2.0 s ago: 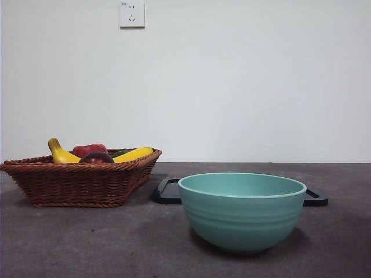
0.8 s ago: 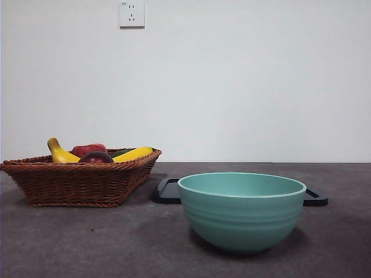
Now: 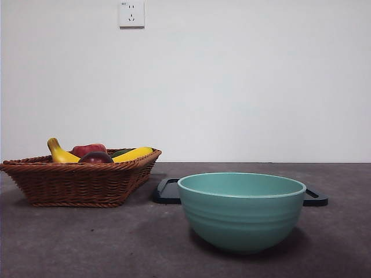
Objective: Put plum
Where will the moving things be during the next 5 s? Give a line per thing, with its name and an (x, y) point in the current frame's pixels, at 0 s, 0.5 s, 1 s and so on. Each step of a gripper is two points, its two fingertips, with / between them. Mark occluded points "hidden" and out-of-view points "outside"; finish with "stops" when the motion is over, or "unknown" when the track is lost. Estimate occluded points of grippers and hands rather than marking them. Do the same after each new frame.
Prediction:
dark red plum: (96, 170) (96, 170) (96, 170) (96, 170) (96, 170) (96, 170) (96, 170) (96, 170) (97, 169) (103, 143) (144, 80)
left gripper: outside outside outside outside outside (25, 64)/(72, 35) (61, 133)/(108, 124) (74, 161)/(119, 157) (83, 170)/(118, 167) (90, 143)/(122, 140) (126, 83)/(166, 78)

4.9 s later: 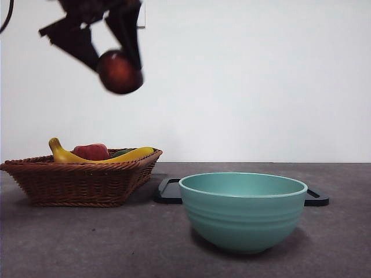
dark red plum: (119, 72) (204, 103) (231, 188) (238, 200) (241, 201) (241, 201) (241, 201) (241, 201) (241, 201) (241, 201) (237, 185)
teal bowl: (242, 212) (242, 212) (242, 212) (242, 212) (242, 212) (242, 212) (242, 212) (242, 212) (242, 212) (242, 212) (237, 195)
left gripper: (103, 74)/(139, 69) (183, 107)/(230, 99) (218, 196)/(261, 196) (224, 203)/(267, 204) (224, 153)/(270, 153) (132, 68)/(177, 59) (69, 29)/(112, 0) (59, 54)/(101, 0) stops
right gripper: outside outside outside outside outside outside outside outside (285, 141)/(328, 161) (272, 194)/(288, 201) (266, 179)/(275, 182)

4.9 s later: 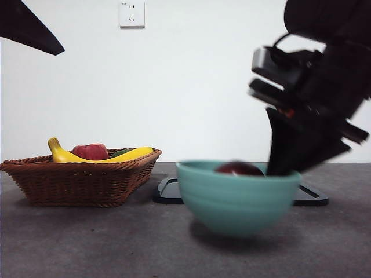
dark red plum: (238, 188) (233, 177) (227, 167) (228, 168) (228, 169) (228, 169) (228, 169) (228, 169) (228, 169) (225, 168) (224, 168)
teal bowl: (238, 197) (233, 185) (227, 173) (228, 174) (228, 174) (228, 174) (228, 174) (228, 174) (228, 174) (225, 174) (224, 174)
left gripper: (61, 53)/(103, 0) (61, 53)/(103, 0) (61, 53)/(103, 0) (61, 53)/(103, 0) (66, 49)/(108, 0) (69, 47)/(110, 0) (74, 44)/(115, 0) (128, 52)/(165, 12) (193, 93)/(226, 74) (209, 140)/(239, 132) (215, 166)/(241, 164)
right gripper: (268, 181)/(277, 184) (259, 172)/(267, 175) (251, 164)/(258, 166) (254, 130)/(271, 133) (294, 46)/(316, 56) (323, 26)/(346, 45) (330, 38)/(351, 60) stops

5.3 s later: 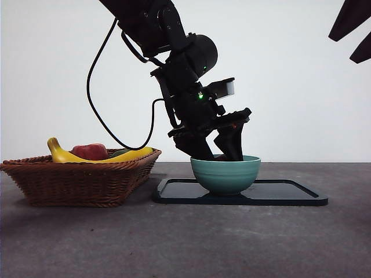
dark red plum: (224, 169) (224, 105) (144, 18) (101, 85) (94, 155) (96, 169) stops
left gripper: (217, 167)/(240, 164) (213, 103)/(239, 100) (132, 17)/(159, 17) (88, 80)/(118, 79) (83, 149)/(111, 148) (87, 161)/(115, 160) (85, 121)/(117, 115) (65, 46)/(96, 15) (38, 38)/(70, 0) stops
right gripper: (332, 39)/(353, 61) (332, 39)/(353, 61) (332, 39)/(353, 61) (332, 39)/(353, 61) (332, 39)/(353, 61) (332, 39)/(353, 61) (332, 39)/(353, 61) (332, 39)/(353, 61) (326, 39)/(349, 60) (296, 38)/(324, 58) (264, 93)/(291, 105)

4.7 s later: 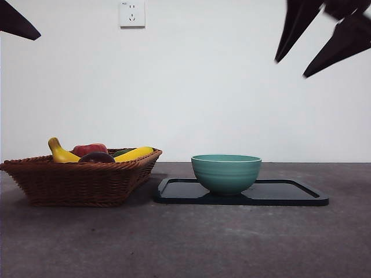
teal bowl: (225, 174) (226, 174) (226, 173) (231, 137) (245, 71) (251, 141) (244, 206) (241, 213) stops
left gripper: (38, 38)/(70, 0) (38, 38)/(70, 0) (38, 38)/(70, 0) (38, 38)/(70, 0) (38, 38)/(70, 0) (38, 38)/(70, 0) (38, 38)/(70, 0) (38, 38)/(70, 0) (38, 38)/(70, 0) (38, 38)/(70, 0) (43, 22)/(51, 0)
right gripper: (277, 61)/(305, 76) (254, 122)/(279, 131) (243, 160)/(260, 165) (257, 127)/(263, 129) (277, 58)/(285, 61) (282, 119)/(291, 124) (274, 185)/(283, 188) (267, 136)/(286, 142) (283, 61)/(307, 80) (310, 9)/(332, 43) (317, 19)/(326, 33)

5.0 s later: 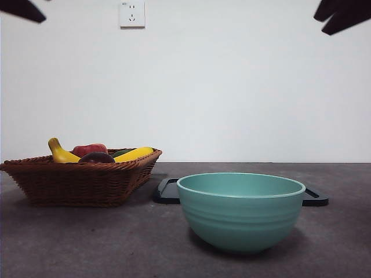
left gripper: (43, 21)/(50, 0) (46, 13)/(51, 6) (47, 11)/(52, 5) (48, 10)/(52, 4) outside outside outside outside outside outside outside
right gripper: (317, 20)/(326, 33) (318, 23)/(323, 30) (317, 23)/(323, 30) (317, 23)/(323, 29) (317, 23)/(322, 29) (317, 23)/(322, 29) (317, 23)/(322, 29) (317, 23)/(322, 29) (317, 23)/(322, 29) (316, 22)/(321, 29) (312, 20)/(317, 26)

